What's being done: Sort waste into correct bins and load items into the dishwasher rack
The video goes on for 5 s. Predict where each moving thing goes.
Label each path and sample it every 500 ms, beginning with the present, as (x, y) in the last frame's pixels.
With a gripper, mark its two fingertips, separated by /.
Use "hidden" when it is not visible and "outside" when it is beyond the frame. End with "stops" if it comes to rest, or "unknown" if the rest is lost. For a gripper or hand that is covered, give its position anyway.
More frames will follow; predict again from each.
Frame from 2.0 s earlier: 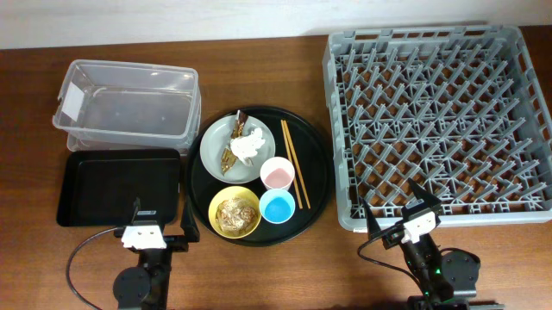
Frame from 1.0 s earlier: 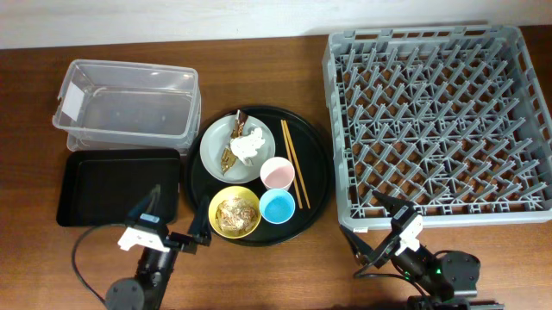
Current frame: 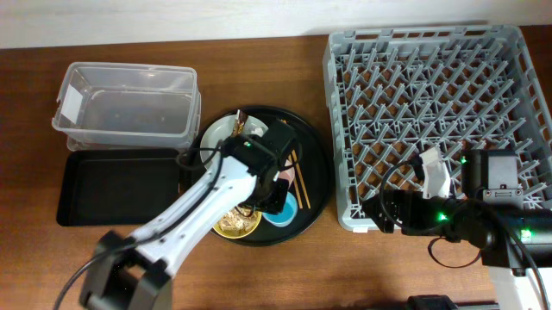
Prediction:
blue cup: (279, 208) (279, 211) (269, 181) (265, 170) (298, 196) (344, 194) (367, 199) stops
pink cup: (277, 174) (277, 174) (277, 174) hidden (277, 176) (277, 176) (277, 176) (277, 176) (291, 180) (385, 187) (418, 192)
robot's left gripper: (261, 208)/(271, 210) (259, 209)/(263, 210) (254, 184)/(254, 184) (257, 182)/(257, 182) (263, 204)/(263, 204) (190, 205)/(233, 200) (193, 196)/(235, 192) (265, 181)/(265, 181) (276, 177)/(276, 177) (217, 169)/(250, 165) (209, 177)/(250, 177)
robot's right gripper: (363, 207)/(398, 209) (363, 207)/(399, 209) (352, 203)/(377, 194) (272, 194)/(286, 154) (279, 217)/(277, 191) (389, 192)/(413, 196) (361, 143)/(410, 147) (376, 199)/(425, 201) (283, 212)/(284, 174) (413, 197)/(438, 204) (405, 168)/(443, 184)

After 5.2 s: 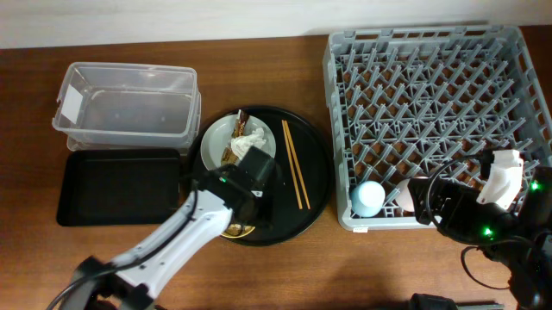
yellow bowl: (235, 212) (235, 214) (162, 176) (155, 174) (165, 177) (232, 196) (257, 210) stops
crumpled white napkin: (248, 145) (248, 145) (248, 145) (248, 145) (248, 145) hidden (247, 145) (231, 143) (171, 122) stops
brown and gold wrapper: (234, 142) (234, 142) (234, 142) (234, 142) (234, 142) (234, 142) (234, 142) hidden (226, 143) (222, 144) hidden
food scraps: (235, 214) (235, 216) (152, 186) stops
robot's left gripper: (246, 214)/(271, 216) (259, 217)/(259, 217) (169, 160)/(169, 160) (154, 147)/(154, 147) (156, 164)/(156, 164) (257, 196)/(257, 196) (261, 209)/(293, 216) (242, 143)/(242, 143) (209, 118)/(238, 119) (188, 102)/(188, 102) (115, 170)/(178, 165)
robot's right gripper: (410, 182)/(452, 193) (405, 181)/(446, 194) (405, 181)/(445, 194) (404, 181)/(445, 195) (404, 182)/(445, 194) (404, 184)/(445, 196) (401, 183)/(442, 196) (400, 185)/(440, 199) (399, 187)/(440, 200) (399, 187)/(440, 201) (393, 227)/(440, 214)

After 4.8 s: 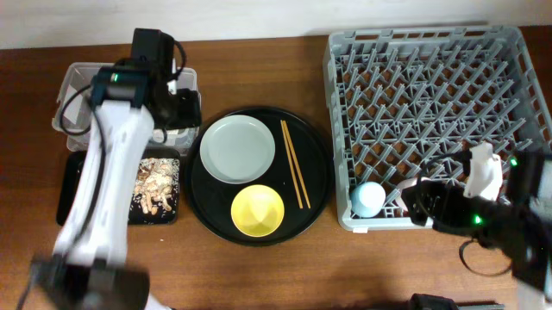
yellow bowl: (257, 210) (257, 210) (257, 210) (257, 210) (257, 210) (251, 215) (332, 175) (424, 118) (370, 133) stops
grey plate: (237, 149) (237, 149) (237, 149) (237, 149) (237, 149) (236, 150) (233, 153) (233, 153) (233, 153) (265, 170) (348, 145)
robot's left gripper: (157, 121)/(193, 116) (106, 205)/(170, 199) (110, 162)/(171, 162) (161, 195)/(206, 201) stops
robot's right gripper: (403, 195)/(445, 203) (378, 252)/(418, 232) (378, 252)/(418, 232) (378, 252)/(418, 232) (307, 192)/(343, 180) (279, 202)/(294, 199) (336, 153)/(336, 153) (417, 124)/(420, 124) (253, 162)/(282, 162) (320, 127)/(320, 127) (445, 117)/(464, 115)

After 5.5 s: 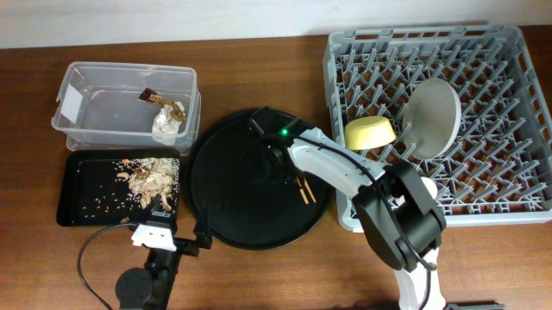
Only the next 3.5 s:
wooden chopstick: (290, 163) (313, 95) hidden hidden hidden (340, 86) stops
wooden chopstick: (296, 162) (298, 163) (298, 163) (301, 133) hidden (342, 90) stops
robot's right gripper: (280, 171)/(292, 165) (317, 104)/(318, 104) (285, 125)/(310, 116) (300, 130)/(300, 130) (325, 85)/(360, 77) (424, 165)/(492, 152) (378, 187)/(423, 182) (378, 188)/(422, 182)

